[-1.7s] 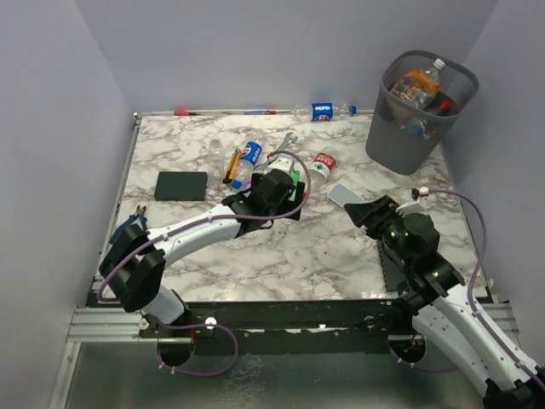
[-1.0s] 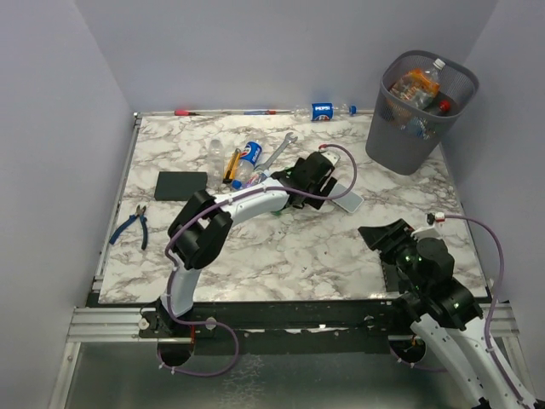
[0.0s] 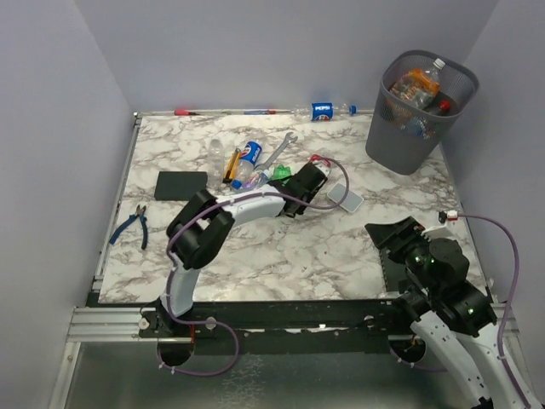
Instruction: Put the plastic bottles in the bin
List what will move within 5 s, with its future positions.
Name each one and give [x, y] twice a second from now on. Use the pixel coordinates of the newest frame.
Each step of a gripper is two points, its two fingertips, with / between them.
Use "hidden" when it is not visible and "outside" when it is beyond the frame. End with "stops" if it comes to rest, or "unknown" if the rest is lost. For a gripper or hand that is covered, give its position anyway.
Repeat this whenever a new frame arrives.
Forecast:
clear bottle with red label: [315, 173] [309, 217] [306, 246] [308, 248] [310, 248] [317, 240] [324, 219] [330, 196] [328, 192] [322, 194] [316, 197]
robot's left gripper: [292, 198]/[299, 203] [275, 229]/[279, 238] [261, 229]/[260, 236] [269, 227]/[266, 234] [269, 227]/[267, 233] [270, 215]/[269, 240] [263, 208]/[284, 239] [316, 201]/[332, 228] [335, 215]/[344, 240] [341, 222]/[346, 235] [322, 215]/[330, 231]
robot's right gripper: [368, 224]/[382, 234] [347, 189]/[367, 188] [320, 223]/[335, 214] [299, 251]/[313, 235] [292, 253]/[301, 240] [298, 250]/[306, 239] [327, 192]/[336, 184] [317, 187]/[322, 181] [320, 191]/[320, 183] [321, 194]/[319, 181] [338, 188]/[348, 173]

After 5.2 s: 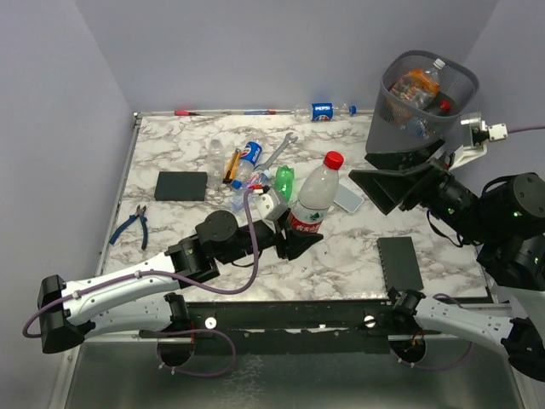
clear bottle with red label: [313, 198] [312, 203] [347, 170] hidden hidden [439, 95] [424, 88] [421, 84] [441, 99] [441, 94] [440, 84]
bottle with orange label: [414, 90] [414, 90] [414, 90] [414, 90] [414, 90] [414, 90] [414, 90] [412, 90] [412, 90] [408, 83] [404, 80]
robot's left gripper: [313, 218]/[322, 233] [307, 222]/[316, 237] [288, 206]/[310, 234] [234, 202]/[265, 217] [234, 208]/[264, 223] [234, 211]/[265, 225] [235, 211]/[266, 226] [235, 211]/[266, 226] [238, 212]/[268, 227] stops
robot's right gripper: [348, 170]/[362, 154] [317, 167]/[329, 161] [334, 154]/[342, 152] [496, 25]/[511, 33] [508, 25]/[518, 33] [475, 62]/[484, 68] [441, 66]/[448, 72] [455, 63]/[461, 69] [477, 67]/[485, 74] [466, 67]/[474, 73] [466, 54]/[474, 60]

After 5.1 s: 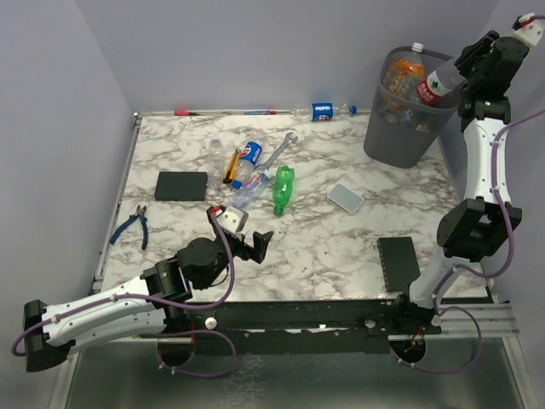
clear bottle with red label: [439, 82] [445, 95] [443, 83] [435, 86] [437, 88] [442, 94] [436, 109] [434, 112] stops
bottle with orange label: [403, 79] [403, 79] [403, 79] [403, 79] [403, 80] [403, 82] [406, 83] [413, 90] [410, 99] stops
robot's left gripper: [242, 214]/[272, 231] [243, 214]/[272, 231] [245, 215]/[273, 232] [245, 216]/[274, 233] [247, 216]/[275, 234] [248, 217]/[276, 235] [252, 219]/[279, 238] [252, 219]/[279, 238] [252, 218]/[279, 236] [236, 211]/[267, 223] [246, 192]/[277, 196]
robot's right gripper: [467, 51]/[476, 56] [480, 64]/[489, 70] [479, 49]/[486, 55] [457, 56]/[464, 61] [459, 63]/[467, 68] [466, 65]/[474, 70] [458, 83]/[466, 88] [440, 88]/[458, 98] [454, 60]/[476, 77] [385, 90]/[402, 98] [326, 212]/[344, 217]

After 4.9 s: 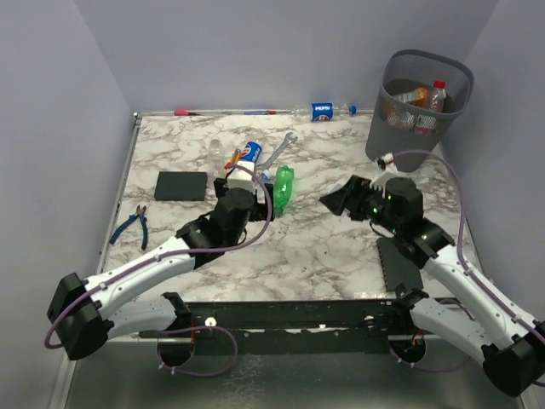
green plastic bottle: [284, 188] [284, 188] [284, 188] hidden [301, 230] [299, 236] [300, 233] [304, 221] [324, 189] [328, 176] [323, 181]
robot's left gripper: [241, 193]/[272, 197] [265, 199]/[292, 205] [265, 209]/[285, 216] [272, 211]/[280, 213] [278, 226]/[282, 234] [273, 229]/[272, 237] [275, 221]/[273, 228] [271, 203]/[273, 231] [295, 199]/[318, 226] [322, 207]/[336, 230] [321, 197]/[333, 215]
robot's right gripper: [323, 198]/[340, 201] [325, 236]/[341, 241] [328, 238]/[344, 241] [331, 233]/[348, 236] [330, 190]/[351, 187] [303, 224]/[317, 218] [294, 246]/[304, 239] [298, 232]/[306, 226] [319, 185]/[326, 180] [319, 182]/[322, 176] [314, 189]/[315, 181]

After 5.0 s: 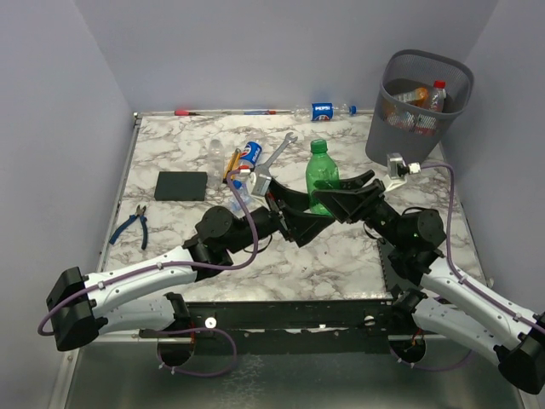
green plastic bottle: [323, 181] [328, 181] [321, 192] [348, 156] [380, 115] [411, 73] [439, 70] [413, 78] [405, 105] stops
robot's left gripper: [322, 197]/[334, 215] [327, 200]/[335, 213] [319, 207]/[327, 222] [315, 213]/[324, 228] [274, 192]/[297, 216] [209, 195]/[243, 205] [208, 199]/[241, 208] [211, 200]/[244, 210] [213, 201]/[246, 210] [217, 203]/[250, 212] [220, 193]/[251, 196]
robot's right gripper: [314, 189]/[315, 181] [316, 192]/[317, 180] [318, 174]/[330, 161] [310, 168]/[318, 164] [344, 140]/[352, 138] [442, 29]/[453, 36] [468, 43]/[474, 51] [436, 43]/[446, 55] [433, 36]/[442, 50] [397, 42]/[408, 48] [325, 190]/[337, 195]

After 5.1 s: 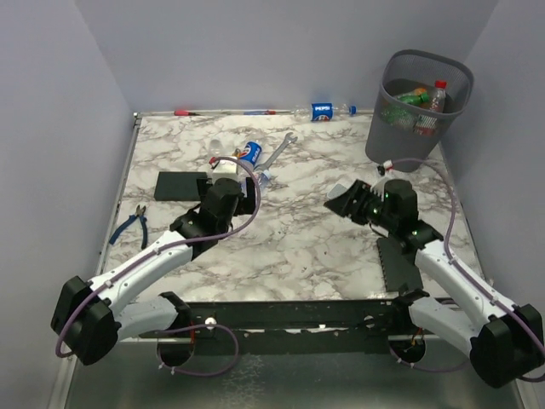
clear bottle with white cap: [215, 164] hidden [215, 164] [207, 141] [193, 103] [247, 170] [264, 189] [267, 192] stops
robot's left gripper: [218, 192]/[250, 193] [204, 169]/[233, 163] [203, 165]/[227, 163] [208, 172]/[219, 171] [196, 131]/[208, 127] [244, 187]/[253, 190] [257, 207]/[264, 214] [258, 210]/[265, 217] [258, 210]/[264, 218] [258, 210]/[264, 218] [251, 204]/[269, 223]
robot's right gripper: [325, 203]/[337, 208] [329, 223]/[340, 226] [334, 224]/[346, 227] [338, 221]/[350, 224] [342, 204]/[355, 205] [343, 180]/[352, 180] [309, 203]/[322, 197] [288, 185]/[305, 179] [270, 152]/[284, 151] [266, 163]/[277, 162] [273, 164]/[278, 164]

